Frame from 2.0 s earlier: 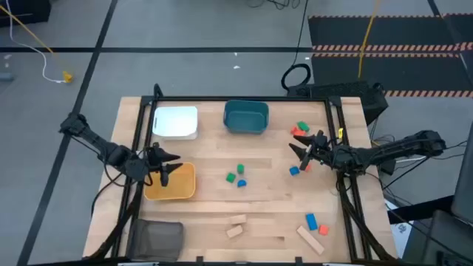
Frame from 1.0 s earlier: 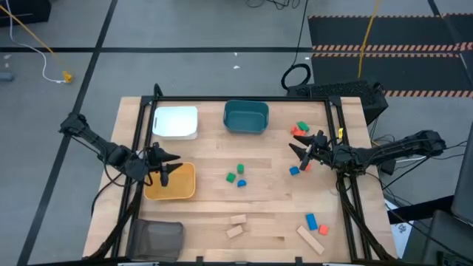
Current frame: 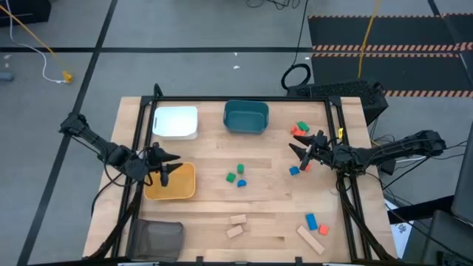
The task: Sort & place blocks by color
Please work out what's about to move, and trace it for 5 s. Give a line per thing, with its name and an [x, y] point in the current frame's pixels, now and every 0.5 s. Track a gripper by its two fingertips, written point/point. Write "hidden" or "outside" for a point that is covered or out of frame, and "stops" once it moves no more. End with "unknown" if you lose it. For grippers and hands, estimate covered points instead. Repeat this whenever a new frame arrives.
robot's left gripper: [181, 158]/[183, 164] [181, 158]/[183, 164] [181, 158]/[183, 164] [181, 158]/[183, 164] [181, 158]/[183, 164] [181, 158]/[183, 164] [183, 158]/[184, 164] [185, 159]/[186, 166] [185, 157]/[185, 163] [187, 156]/[188, 163] [188, 150]/[188, 157]
robot's right gripper: [289, 145]/[293, 138] [289, 145]/[293, 138] [289, 145]/[293, 138] [291, 141]/[295, 134] [291, 141]/[294, 135] [291, 141]/[294, 135] [291, 141]/[294, 135] [291, 141]/[294, 135] [291, 141]/[294, 135] [289, 142]/[291, 134] [291, 134]/[294, 127]

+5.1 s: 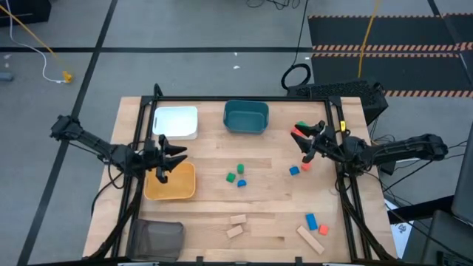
red cube: [306, 167] [306, 167] [306, 167] [306, 167] [306, 167] hidden hidden hidden hidden [255, 148] [250, 150]
robot's left gripper: [188, 149]/[188, 156] [188, 146]/[188, 153] [188, 146]/[188, 153] [188, 146]/[188, 153] [189, 148]/[189, 154] [189, 148]/[189, 154] [189, 148]/[189, 154] [189, 148]/[190, 155] [199, 152]/[201, 160] [214, 150]/[216, 158] [229, 152]/[230, 161]
robot's right gripper: [291, 132]/[295, 125] [291, 125]/[296, 117] [294, 122]/[300, 116] [290, 154]/[296, 150] [302, 164]/[310, 160] [302, 169]/[310, 165] [303, 171]/[307, 168] [288, 167]/[292, 164] [260, 147]/[261, 144] [249, 149]/[249, 147] [240, 154]/[239, 152]

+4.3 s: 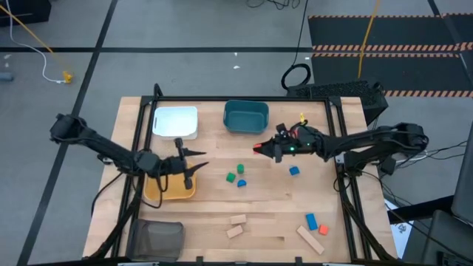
red cube: [257, 148] [252, 150] [247, 151] [242, 153] [248, 129] [259, 115] stops
robot's left gripper: [208, 153]/[210, 162] [224, 151]/[225, 159] [231, 153]/[233, 162] stops
robot's right gripper: [253, 148]/[253, 146] [245, 153]/[244, 151] [239, 153]/[238, 151] [238, 154]/[238, 151] [244, 128]/[246, 126] [254, 114]/[258, 112] [253, 119]/[256, 115] [269, 161]/[270, 155] [293, 179]/[290, 170] [296, 176]/[294, 167] [293, 172]/[291, 163]

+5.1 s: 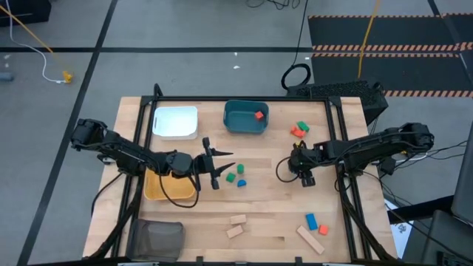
blue cube: hidden hidden hidden [266, 162] [257, 165] [248, 167] [244, 170] stops
robot's left gripper: [234, 154]/[235, 163] [234, 154]/[235, 163] [234, 154]/[235, 163] [236, 160]/[237, 169] [239, 162]/[240, 173] [245, 161]/[246, 174] [248, 167]/[247, 181] [249, 164]/[248, 177] stops
robot's right gripper: [293, 172]/[291, 163] [292, 172]/[291, 165] [285, 170]/[284, 165] [261, 161]/[261, 156] [255, 170]/[254, 163] [244, 169]/[244, 163] [241, 172]/[241, 166] stops

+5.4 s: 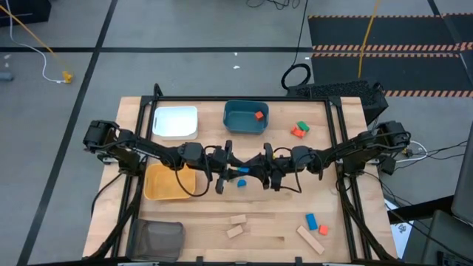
blue cube: [243, 170] [244, 167] [245, 161] [230, 135] [218, 115] hidden hidden [176, 128] hidden hidden hidden
robot's left gripper: [250, 168]/[249, 172] [250, 167]/[250, 171] [251, 163]/[250, 167] [240, 127]/[241, 130] [203, 109]/[206, 112] [177, 121]/[180, 123] [173, 119]/[179, 124] [187, 116]/[194, 121] [200, 117]/[205, 124] [211, 131]/[213, 140] [210, 130]/[213, 139]
robot's right gripper: [241, 172]/[241, 167] [241, 166]/[241, 158] [246, 145]/[249, 138] [264, 131]/[268, 125] [269, 122]/[276, 117] [273, 125]/[279, 119] [284, 135]/[290, 129] [292, 136]/[299, 131] [298, 132]/[305, 129] [295, 137]/[301, 134] [292, 133]/[298, 130]

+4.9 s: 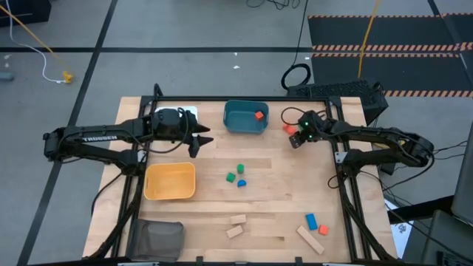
robot's right gripper: [293, 135]/[299, 132] [290, 130]/[296, 126] [290, 132]/[296, 128] [289, 131]/[295, 127] [289, 132]/[294, 128] [290, 130]/[293, 128] [289, 130]/[292, 127] [286, 131]/[292, 128] [283, 132]/[288, 130] [278, 134]/[283, 132] [278, 133]/[284, 132]

